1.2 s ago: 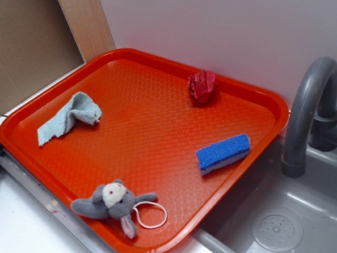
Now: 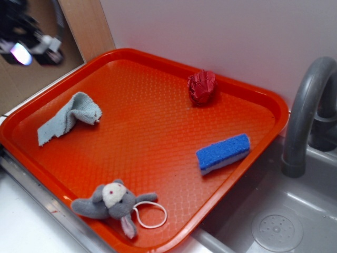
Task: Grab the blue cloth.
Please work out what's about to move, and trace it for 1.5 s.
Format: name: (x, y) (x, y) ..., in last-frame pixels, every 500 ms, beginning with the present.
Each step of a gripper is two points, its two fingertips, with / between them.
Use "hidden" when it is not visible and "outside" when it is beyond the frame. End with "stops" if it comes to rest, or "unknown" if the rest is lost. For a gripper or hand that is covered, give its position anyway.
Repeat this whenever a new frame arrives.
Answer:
light blue cloth: (71, 117) (69, 120) (63, 124) (56, 122)
black robot gripper: (13, 61)/(53, 62) (57, 104)/(96, 115) (62, 112)/(93, 123) (59, 108)/(79, 115)

